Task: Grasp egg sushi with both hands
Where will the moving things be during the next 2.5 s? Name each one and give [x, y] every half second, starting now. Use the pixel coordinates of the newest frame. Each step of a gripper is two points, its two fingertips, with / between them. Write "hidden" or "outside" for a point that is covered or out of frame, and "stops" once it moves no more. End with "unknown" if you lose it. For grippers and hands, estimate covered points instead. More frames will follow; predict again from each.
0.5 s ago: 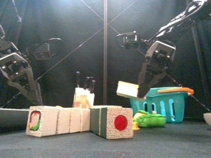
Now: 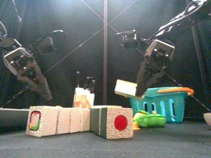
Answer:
toy egg sushi: [130, 90] [120, 80] [114, 80] [114, 79] stops
left gripper: [48, 100]/[51, 99] [76, 73]/[78, 74] [90, 70]/[93, 79] [96, 73]/[98, 79] [102, 76]/[102, 79] [108, 79]/[107, 79]
right gripper: [138, 96]/[137, 94] [127, 87]/[130, 89] [121, 86]/[125, 88] [121, 86]/[124, 88] stops

